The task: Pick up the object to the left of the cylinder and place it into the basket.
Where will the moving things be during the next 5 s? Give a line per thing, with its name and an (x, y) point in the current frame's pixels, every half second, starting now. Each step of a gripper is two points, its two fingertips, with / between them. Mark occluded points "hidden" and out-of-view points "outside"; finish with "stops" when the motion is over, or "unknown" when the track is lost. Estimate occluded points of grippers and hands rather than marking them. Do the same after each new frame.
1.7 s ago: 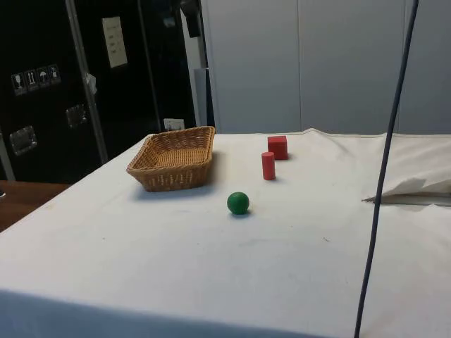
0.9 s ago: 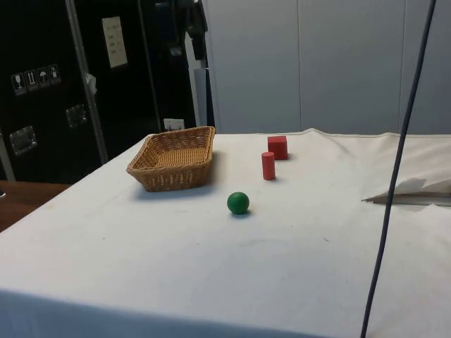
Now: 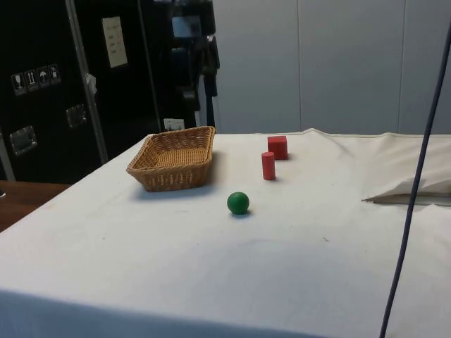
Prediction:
robot gripper: (193, 110)/(211, 96) (201, 134)/(218, 118) (209, 158)/(225, 140) (217, 181)/(231, 160) (225, 194)/(239, 171) (231, 201)/(246, 178) (233, 206)/(248, 183) (233, 210)/(247, 187) (232, 210)/(246, 186) (235, 211)/(246, 192) (237, 210)/(244, 199)

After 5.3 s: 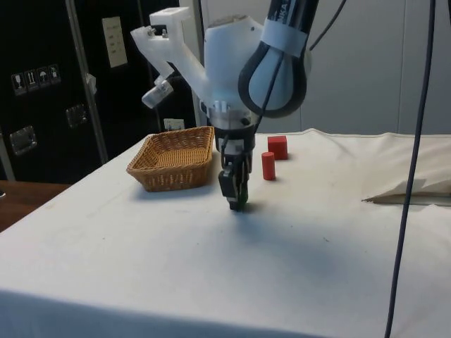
green ball: (237, 199) (225, 174) (209, 154) (190, 142) (176, 135) (174, 134) (178, 138) (179, 145) (175, 151) (167, 155) (159, 158)
robot gripper: (235, 208)/(242, 197) (223, 185)/(230, 173) (205, 165)/(214, 154) (186, 153)/(195, 143) (171, 144)/(180, 136) (169, 142)/(179, 135) (173, 146)/(182, 139) (175, 153)/(184, 145) (174, 152)/(186, 143) (172, 143)/(188, 135) (170, 134)/(190, 126)

